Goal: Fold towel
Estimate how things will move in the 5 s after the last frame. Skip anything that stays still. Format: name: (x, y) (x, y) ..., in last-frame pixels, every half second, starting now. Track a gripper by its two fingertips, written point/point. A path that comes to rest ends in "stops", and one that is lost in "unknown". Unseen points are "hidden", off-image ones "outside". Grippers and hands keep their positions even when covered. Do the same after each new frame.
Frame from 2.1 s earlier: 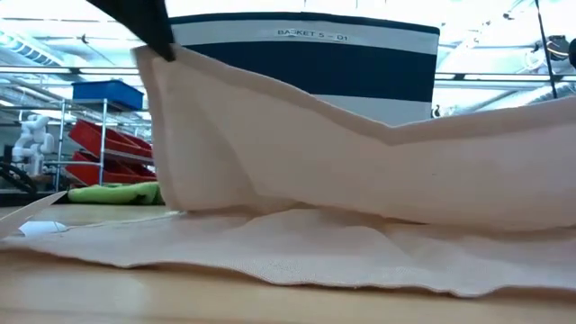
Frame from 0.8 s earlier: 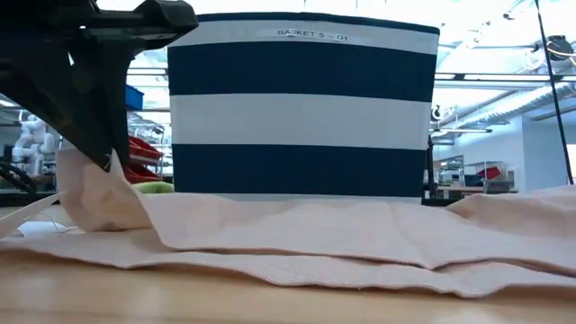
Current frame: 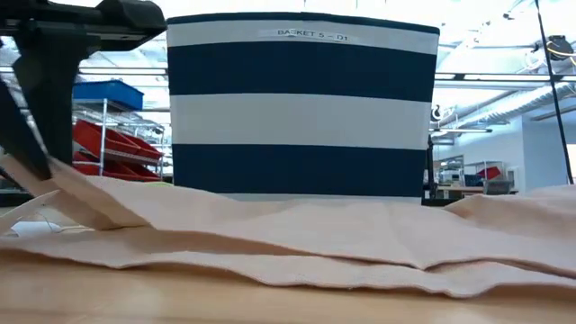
peach cloth towel: (337, 231) (328, 234) (328, 236) (328, 236) (328, 236) (328, 236) (330, 236) (332, 236) (333, 236) (334, 239) (336, 246)
robot's left gripper: (69, 165)/(50, 170) (22, 168)/outside (19, 165)/outside (161, 137)/(149, 141) (248, 217)/(233, 229) (264, 232)/(234, 250) (263, 235)/(245, 249) (254, 226)/(237, 233) (263, 222)/(248, 228) (258, 184)/(257, 184) (215, 183)/(214, 183)

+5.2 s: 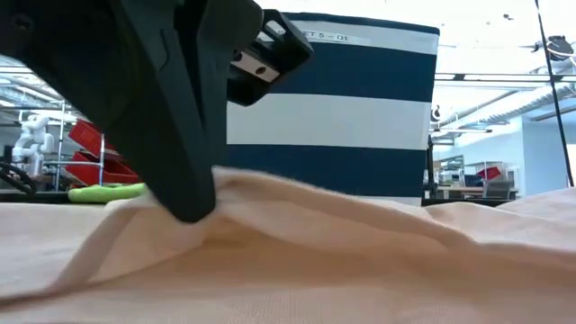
peach cloth towel: (337, 249) (334, 251) (333, 256) (334, 252) (335, 243) (337, 235) (335, 228) (332, 223) (328, 217) (317, 224) (304, 234)
robot's left gripper: (224, 185)/(224, 185) (206, 223)/(206, 223) (225, 254)/(190, 260) (231, 241)/(181, 248) (214, 248)/(174, 259) (184, 239)/(158, 249) (179, 194)/(165, 203) (239, 136)/(229, 145) (325, 123)/(319, 129) (367, 205)/(362, 209) (227, 281)/(205, 290)
robot's right gripper: outside outside outside outside outside outside/(542, 178) outside outside outside outside outside

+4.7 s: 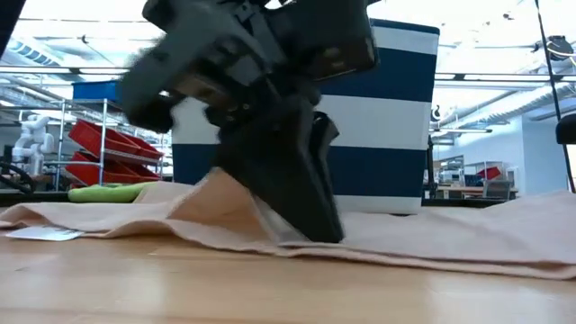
peach cloth towel: (315, 229) (296, 237) (289, 242) (284, 243) (284, 243) (284, 243) (284, 243) (284, 241) (305, 167) (256, 100) (364, 107)
robot's left gripper: (335, 239)/(327, 244) (175, 285)/(150, 295) (156, 237)/(130, 243) (269, 160)/(252, 163) (449, 63)/(447, 51) (508, 77)/(534, 38) (521, 245)/(566, 290) (515, 273)/(523, 287) outside outside outside
robot's right gripper: outside outside outside outside (570, 169)/(515, 165) (549, 224)/(506, 214) (546, 240)/(505, 231) (523, 235)/(521, 235) (529, 201)/(529, 201) outside outside

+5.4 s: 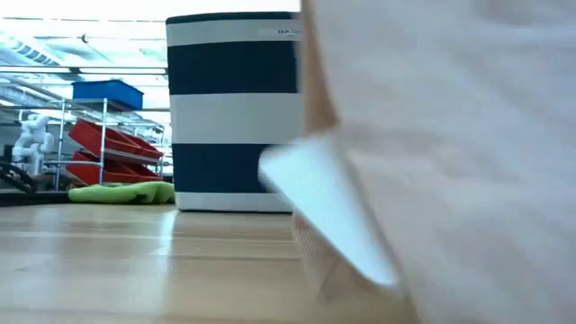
peach cloth towel: (450, 112) (385, 50) (328, 90) (303, 141) (292, 175) (290, 190) (289, 204) (291, 222) (292, 239) stops
robot's left gripper: outside outside outside outside outside outside (137, 104)/(136, 104) (127, 140)/(65, 129) (60, 102)/outside (88, 133)/outside (72, 160)/outside
robot's right gripper: outside outside outside outside outside (502, 33)/(502, 33) (522, 123)/(522, 123) outside outside/(541, 177) outside/(515, 162) outside/(510, 155)

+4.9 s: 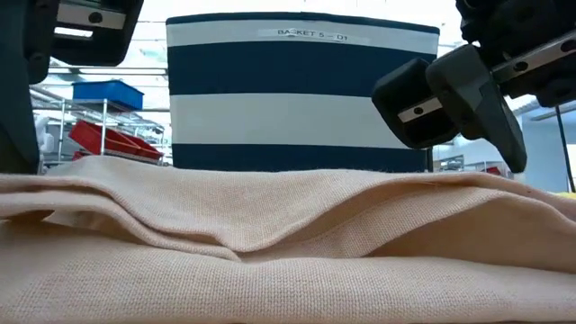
robot's left gripper: (48, 148)/outside (146, 175)/(71, 211) (127, 190)/(124, 191) (81, 207)/(54, 217) (157, 129)/(64, 126) (200, 149)/(158, 159) (199, 64)/(167, 64) (185, 24)/(164, 25) (172, 18)/(147, 19) stops
robot's right gripper: outside/(514, 159) outside/(508, 157) outside/(498, 159) (547, 122)/(460, 145) (466, 78)/(397, 101) (399, 93)/(345, 107) (361, 15)/(309, 42) (188, 182)/(163, 163) (132, 216)/(131, 182) (122, 197)/(123, 181) (128, 219)/(126, 202)

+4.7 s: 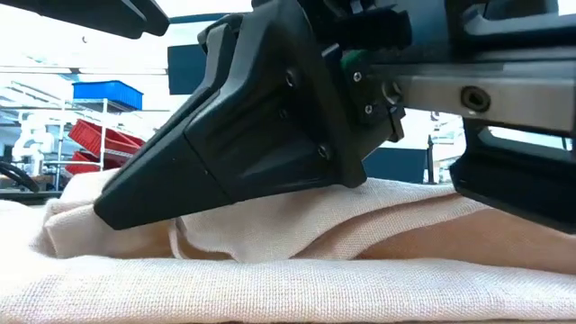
peach cloth towel: (295, 241) (295, 241) (280, 230) (264, 235) (261, 253) (261, 250) (261, 250) (288, 252) (301, 254) stops
robot's left gripper: (173, 17)/(150, 18) (173, 17)/(150, 17) (174, 17)/(151, 17) (174, 18)/(151, 19) (177, 19)/(155, 21) (162, 26)/(131, 23) (162, 73)/(120, 63) (200, 106)/(176, 102) (245, 144)/(246, 150) (284, 147)/(286, 151) (288, 151)/(289, 155)
robot's right gripper: (127, 202)/(127, 194) (133, 238)/(131, 215) (114, 203)/(114, 201) (5, 90)/(6, 90) outside/(19, 131) (273, 178)/(253, 157) (435, 246)/(387, 217) (555, 263)/(475, 233) (480, 138)/(448, 128) (468, 200)/(460, 184) (396, 149)/(396, 142)

